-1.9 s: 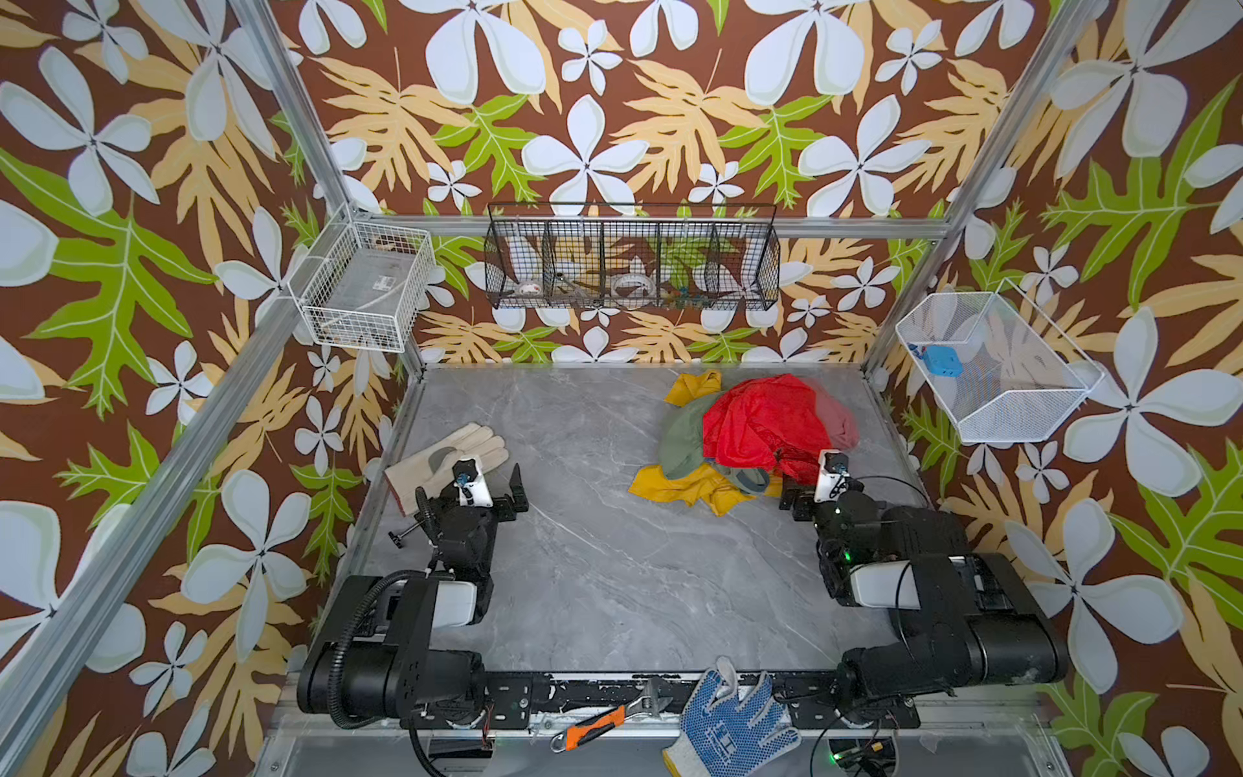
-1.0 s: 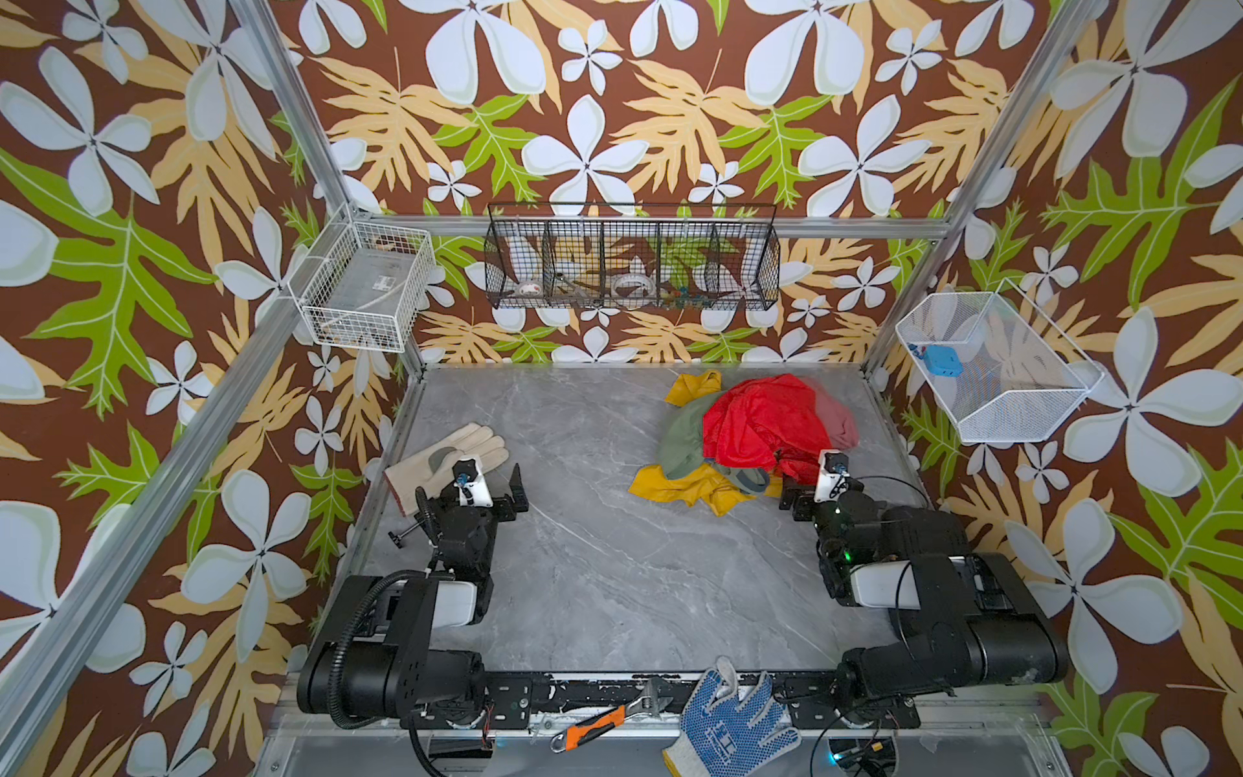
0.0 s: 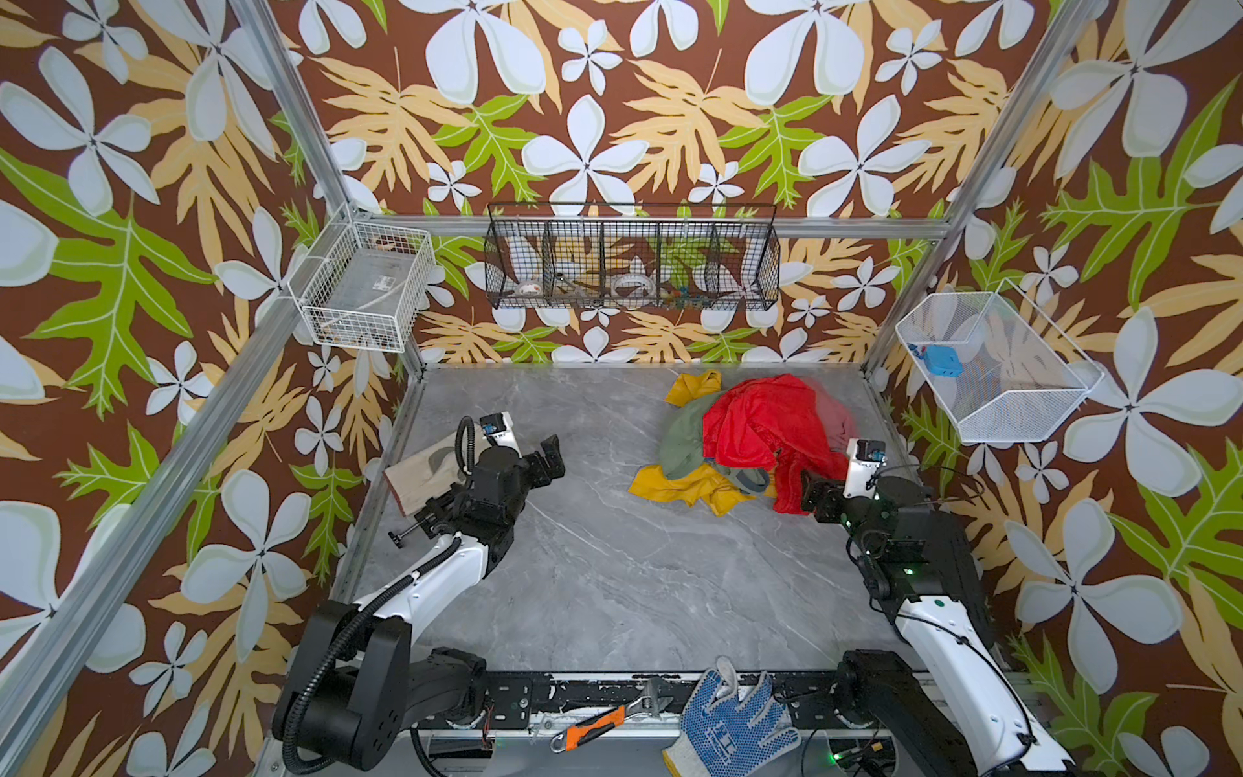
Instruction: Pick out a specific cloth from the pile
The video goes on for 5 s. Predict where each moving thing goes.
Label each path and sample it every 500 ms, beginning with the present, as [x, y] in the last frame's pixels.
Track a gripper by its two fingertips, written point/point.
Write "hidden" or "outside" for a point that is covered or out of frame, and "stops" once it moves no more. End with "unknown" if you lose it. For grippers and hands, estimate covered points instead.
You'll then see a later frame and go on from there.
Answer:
left gripper: [480, 423]/[555, 435] [471, 428]/[551, 439] [462, 434]/[544, 444] [455, 445]/[536, 449] [456, 447]/[538, 453] [468, 445]/[549, 454] [536, 440]/[605, 459] [660, 445]/[697, 481] [688, 443]/[718, 476] [703, 449]/[715, 476] [693, 455]/[707, 478]
right gripper: [804, 478]/[876, 472] [722, 501]/[772, 472] [663, 511]/[688, 470] [653, 507]/[660, 474] [657, 487]/[663, 478] [674, 471]/[681, 463] [701, 452]/[708, 444] [713, 455]/[719, 447] [715, 460]/[721, 453] stops

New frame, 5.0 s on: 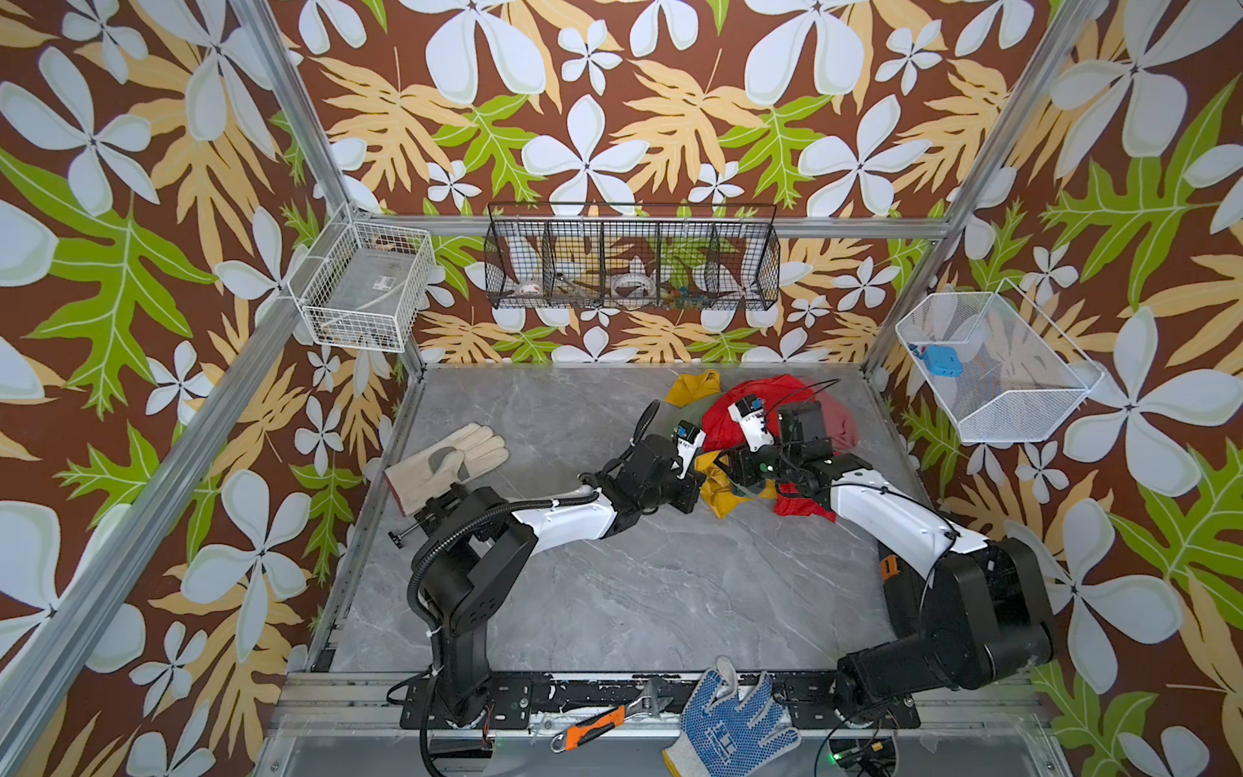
yellow cloth: [717, 458] [713, 458] [713, 460] [713, 460] [713, 460] [717, 458] [712, 458] [670, 481] [612, 465] [567, 447] [515, 462]
left gripper: [693, 455]/[707, 478] [676, 464]/[689, 484] [682, 466]/[693, 480] [685, 469]/[692, 477] [680, 458]/[686, 464] [681, 426]/[687, 431] [670, 397]/[676, 402] [638, 343]/[646, 349] [600, 303]/[609, 309] [536, 262]/[546, 268] [522, 270]/[532, 276]
right gripper: [717, 464]/[723, 455] [719, 468]/[728, 449] [734, 480]/[736, 449] [726, 469]/[731, 449] [720, 456]/[726, 446] [737, 451]/[742, 441] [744, 451]/[750, 441] [748, 456]/[754, 447] [748, 456]/[754, 447] [752, 455]/[757, 445] [759, 455]/[765, 445]

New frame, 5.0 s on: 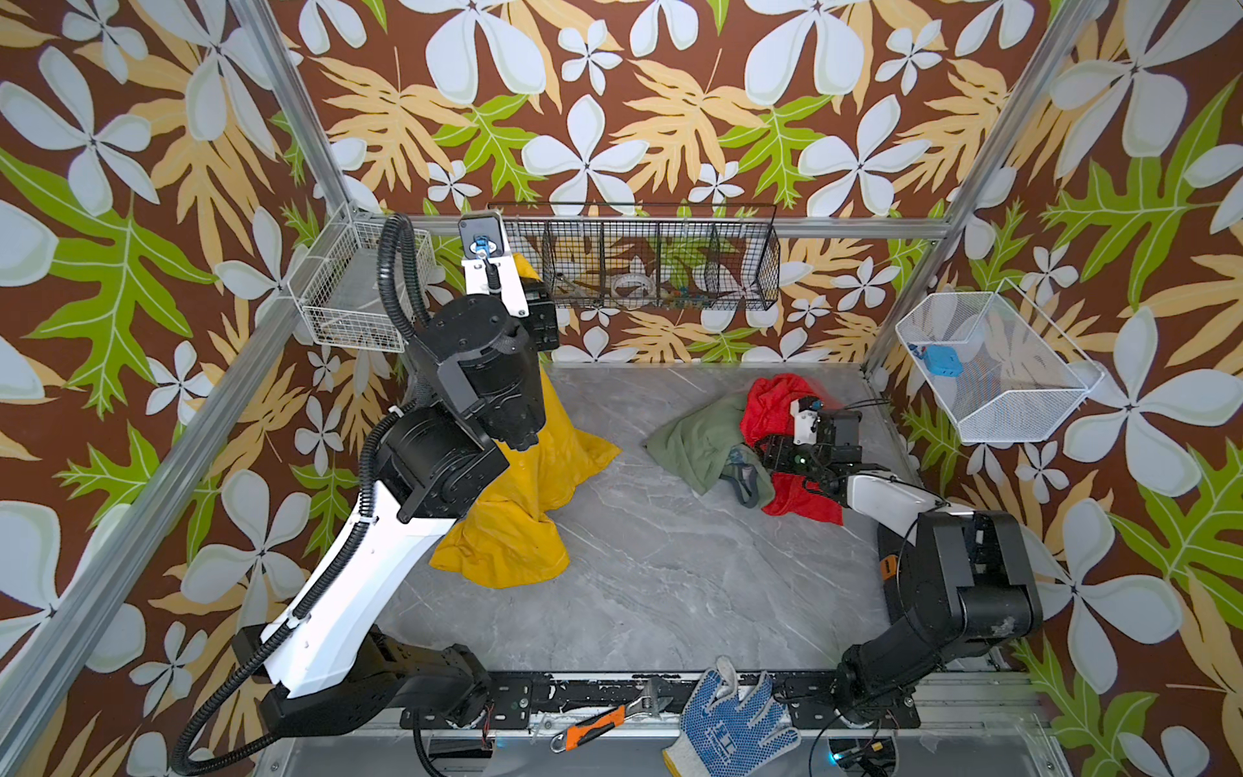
yellow cloth: [515, 462] [530, 481] [541, 502] [542, 517] [542, 517] [542, 517] [542, 516] [552, 505] [567, 491] [555, 473] [559, 460]
left gripper: [522, 270]/[532, 276] [531, 330]/[541, 334] [529, 416]/[538, 420] [533, 500]/[541, 503] [547, 528]/[557, 534] [538, 497]/[576, 526] [543, 494]/[587, 517] [555, 499]/[590, 517] [564, 490]/[581, 499] [550, 467]/[560, 473] [554, 453]/[563, 458]

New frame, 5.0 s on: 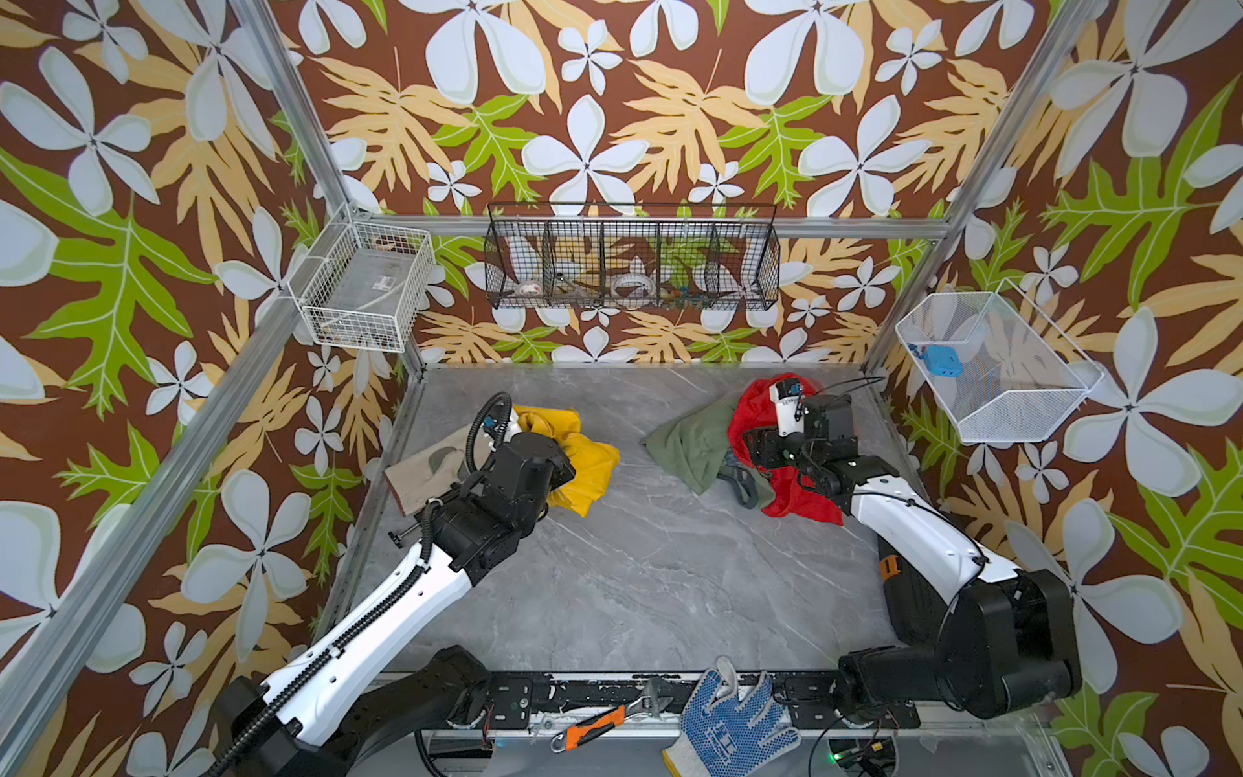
yellow cloth: [559, 460] [557, 462] [563, 472] [570, 481] [573, 487] [574, 489] [575, 490] [569, 457] [562, 425] stops
left gripper: [554, 453]/[563, 458] [554, 443]/[563, 449] [565, 455]/[575, 460] [566, 462]/[576, 468] [558, 453]/[579, 471] [563, 449]/[590, 467] [572, 452]/[596, 464] [564, 424]/[587, 435] [554, 396]/[576, 405] [538, 388]/[572, 399] [524, 381]/[572, 398]

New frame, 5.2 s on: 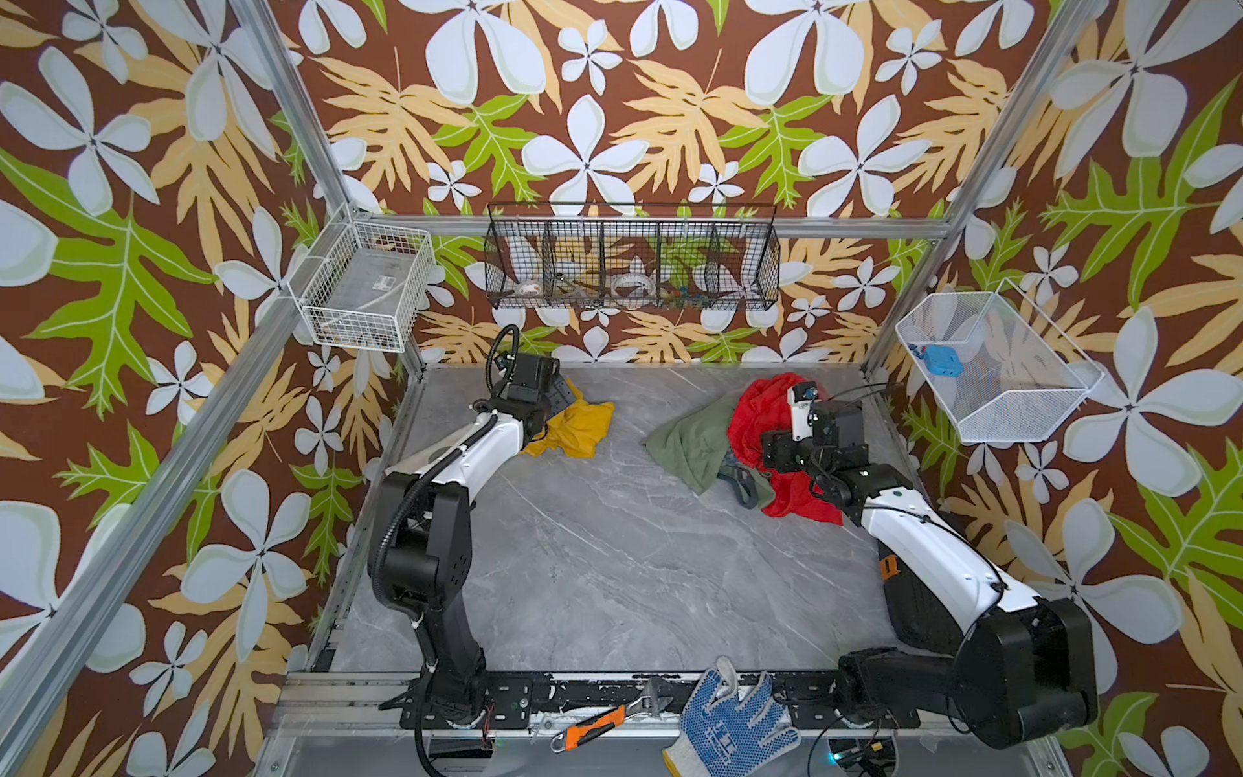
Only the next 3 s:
left gripper: [521, 379]/[573, 398] [512, 416]/[578, 441] [480, 453]/[551, 468] [452, 473]/[528, 470] [434, 484]/[516, 467] [420, 490]/[508, 465] [418, 491]/[507, 464]
right gripper: [761, 447]/[771, 433] [775, 473]/[820, 455] [783, 498]/[855, 488] [788, 490]/[865, 490] [789, 480]/[865, 483] stops

